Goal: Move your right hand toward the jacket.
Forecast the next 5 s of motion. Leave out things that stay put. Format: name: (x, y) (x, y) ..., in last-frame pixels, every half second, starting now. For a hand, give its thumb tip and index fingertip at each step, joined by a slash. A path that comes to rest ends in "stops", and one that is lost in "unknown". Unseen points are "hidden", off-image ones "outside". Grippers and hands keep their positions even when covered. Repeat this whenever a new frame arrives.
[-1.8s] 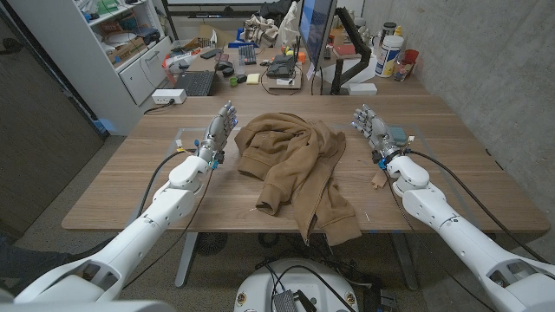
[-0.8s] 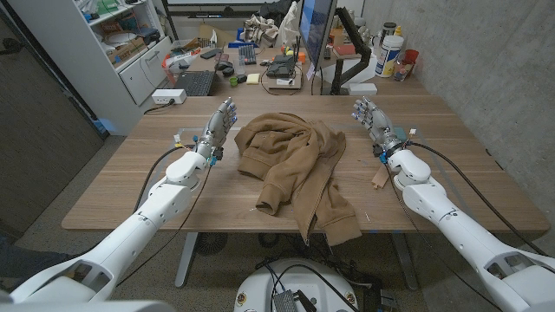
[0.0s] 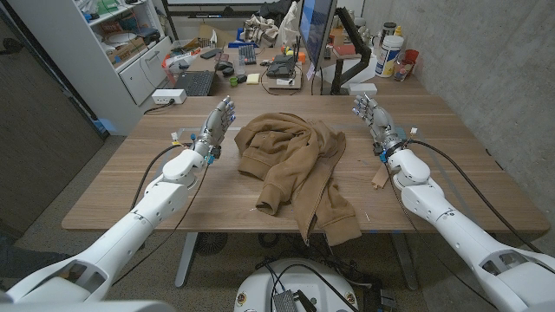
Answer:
right robot hand: (370, 101)/(364, 94) (369, 97)/(363, 90) (367, 93)/(361, 86) (363, 91)/(357, 84) (358, 89)/(351, 82) (352, 86)/(345, 78) (347, 84)/(340, 75) (340, 82)/(334, 75) (332, 81)/(328, 73) (325, 83)/(321, 73) (321, 85)/(316, 74)

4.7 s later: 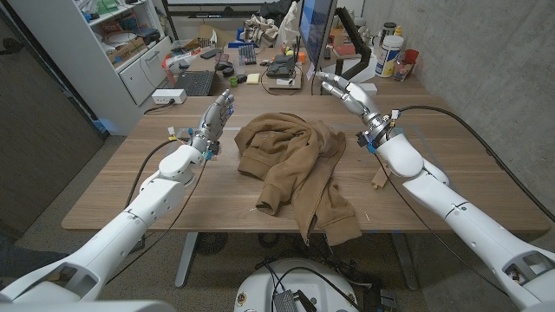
right robot hand: (323, 83)/(317, 74) (319, 86)/(316, 75) (313, 89)/(311, 75) (308, 92)/(307, 77) (304, 95)/(304, 79) (300, 99)/(299, 82) (295, 103)/(293, 85) (291, 107)/(290, 88) (288, 109)/(287, 91) (285, 115)/(285, 96) (283, 121)/(284, 102)

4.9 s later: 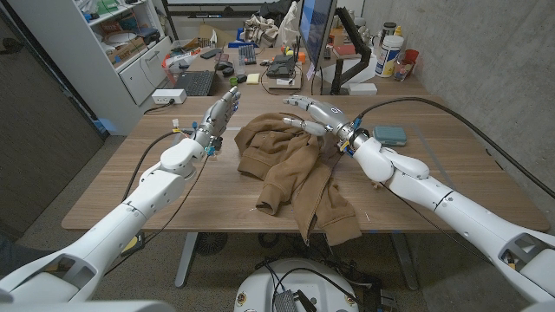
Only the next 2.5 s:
right robot hand: (284, 120)/(284, 101) (283, 125)/(284, 106) (283, 131)/(284, 111) (282, 136)/(283, 116) (282, 140)/(282, 120) (281, 143)/(282, 123)

